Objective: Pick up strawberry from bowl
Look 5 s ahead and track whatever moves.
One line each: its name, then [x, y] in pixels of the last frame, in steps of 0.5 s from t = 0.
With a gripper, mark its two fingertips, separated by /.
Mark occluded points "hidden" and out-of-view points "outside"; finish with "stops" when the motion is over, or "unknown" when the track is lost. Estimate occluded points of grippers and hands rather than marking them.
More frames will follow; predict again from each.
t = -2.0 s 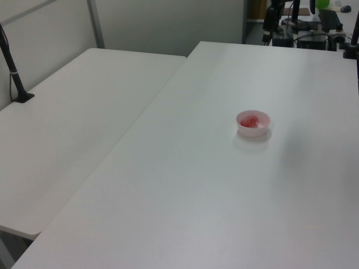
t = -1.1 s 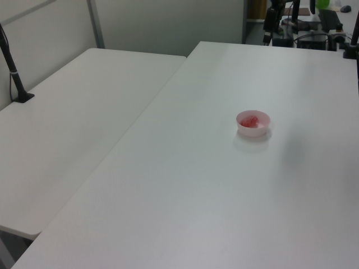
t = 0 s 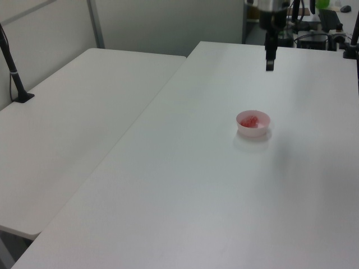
gripper: [270, 58]/[269, 69] [257, 91]/[255, 100] [254, 106]/[250, 116] [254, 111]/[249, 122] [254, 116]/[249, 125] [257, 119]/[253, 130] [258, 123]/[255, 131] [254, 115]/[250, 125] [251, 117]/[247, 126] [249, 117]/[247, 122] [249, 116]/[247, 120]

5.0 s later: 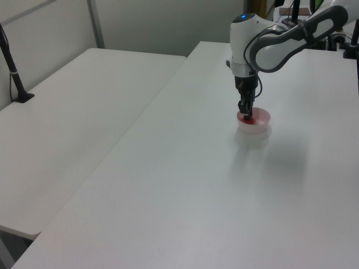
red strawberry: [248, 121] [248, 121] [249, 121] [249, 117] [252, 97] [261, 79] [261, 82] [261, 92] [263, 95] stops
gripper: [249, 116]/[247, 120] [251, 115]/[247, 123] [255, 118]/[251, 128] [253, 118]/[250, 123] [255, 97]/[252, 103] [265, 77]/[264, 82] [264, 79]/[263, 84] [262, 84]/[261, 92] [259, 68]/[254, 79] [265, 42]/[256, 52] [272, 26]/[259, 35]

